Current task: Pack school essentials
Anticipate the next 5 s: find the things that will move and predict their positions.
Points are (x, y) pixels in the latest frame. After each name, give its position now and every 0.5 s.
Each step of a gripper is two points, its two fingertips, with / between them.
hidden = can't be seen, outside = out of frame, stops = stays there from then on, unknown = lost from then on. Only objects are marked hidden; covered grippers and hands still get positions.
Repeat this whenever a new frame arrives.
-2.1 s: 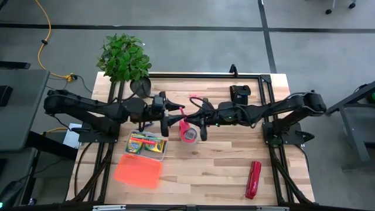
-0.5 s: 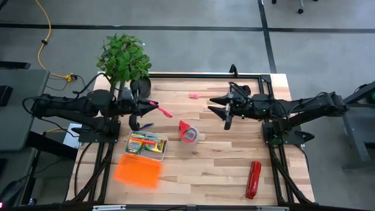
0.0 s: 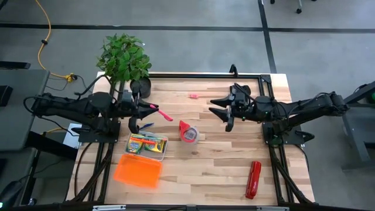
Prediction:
pink pen: (162, 113) (152, 134) (146, 143) (146, 146) stops
robot's left gripper: (159, 107)/(159, 108) (156, 130)/(156, 131) (148, 140)/(148, 140) (153, 142)/(152, 144) (152, 137)/(150, 143) (168, 112)/(167, 119) (161, 106)/(161, 112) (161, 106)/(161, 112) (157, 107)/(159, 112) (149, 119)/(152, 123) (148, 120)/(151, 124)

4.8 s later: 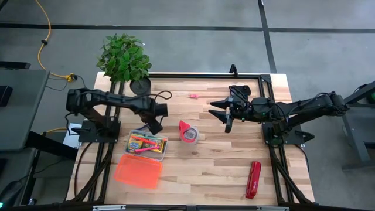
blue pen: (144, 127) (144, 127) (144, 127) (145, 127) (145, 126) hidden (174, 107) (170, 109) (163, 126) (154, 149) (149, 152)
robot's left gripper: (148, 120)/(151, 124) (148, 122)/(151, 126) (146, 124)/(149, 128) (147, 125)/(149, 127) (153, 122)/(153, 123) (173, 111)/(174, 112) (173, 100)/(173, 102) (167, 105)/(167, 106) (167, 111)/(167, 113) (165, 147)/(165, 149) (158, 151)/(158, 153)

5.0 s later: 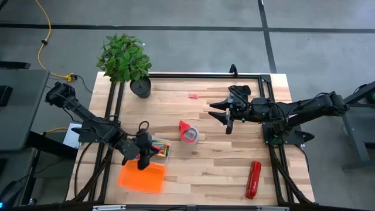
pink pen: (150, 153) (151, 152) (150, 150) (149, 148) (149, 145) hidden hidden (152, 144) stops
robot's left gripper: (158, 151)/(158, 153) (157, 148)/(157, 149) (157, 146)/(157, 147) (157, 143)/(157, 144) (158, 147)/(158, 148) (150, 149)/(149, 150) (150, 152)/(149, 154) (153, 146)/(152, 150) (160, 145)/(159, 149) (166, 105)/(166, 109) (166, 111)/(167, 115)

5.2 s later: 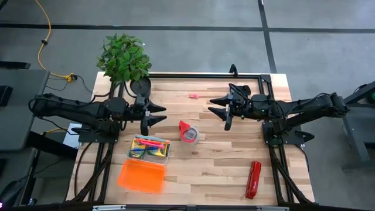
robot's left gripper: (166, 110)/(167, 117) (162, 105)/(163, 113) (159, 102)/(160, 110) stops
robot's right gripper: (208, 107)/(210, 101) (202, 96)/(205, 91) (195, 93)/(199, 89) (192, 95)/(195, 93) (194, 96)/(194, 96) (195, 105)/(195, 105) (193, 110)/(193, 110) (191, 105)/(192, 104) (189, 110)/(194, 104) (193, 107)/(195, 104) (193, 106)/(195, 104)

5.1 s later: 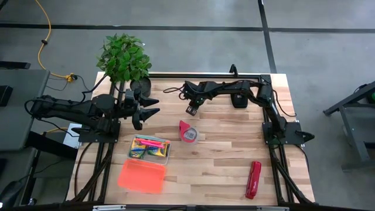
small pink eraser: hidden (193, 107) (197, 111) (196, 112) (195, 112) (179, 127) (163, 142) (162, 150) (160, 157) (160, 160) (160, 160)
robot's left gripper: (159, 101)/(160, 109) (159, 101)/(160, 109) (164, 106)/(163, 114) (168, 110)/(168, 118) (168, 110)/(168, 118) (166, 103)/(165, 112) (165, 101)/(164, 110) (165, 101)/(164, 110) (165, 101)/(164, 110) (164, 101)/(163, 109) (160, 98)/(159, 107)
robot's right gripper: (193, 106)/(194, 104) (192, 109)/(193, 107) (197, 114)/(197, 111) (197, 114)/(197, 111) (197, 114)/(197, 111) (183, 129)/(183, 126) (161, 147)/(161, 144) (159, 159)/(159, 156) (161, 159)/(162, 155) (170, 150)/(170, 141) (200, 125)/(202, 119)

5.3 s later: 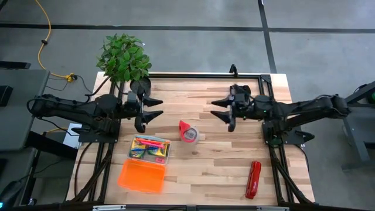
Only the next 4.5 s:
robot's left gripper: (163, 102)/(163, 111) (163, 103)/(163, 112) (163, 103)/(163, 112) (163, 103)/(163, 112) (161, 108)/(161, 114) (152, 120)/(152, 120) (149, 121)/(149, 121) (150, 123)/(150, 123) (150, 123)/(150, 123) (147, 121)/(147, 121)
robot's right gripper: (210, 112)/(211, 104) (211, 112)/(212, 103) (211, 111)/(212, 104) (211, 109)/(211, 107) (211, 110)/(211, 110) (211, 110)/(211, 110) (211, 112)/(211, 112) (213, 118)/(213, 118) (230, 120)/(230, 120) (233, 121)/(233, 121)

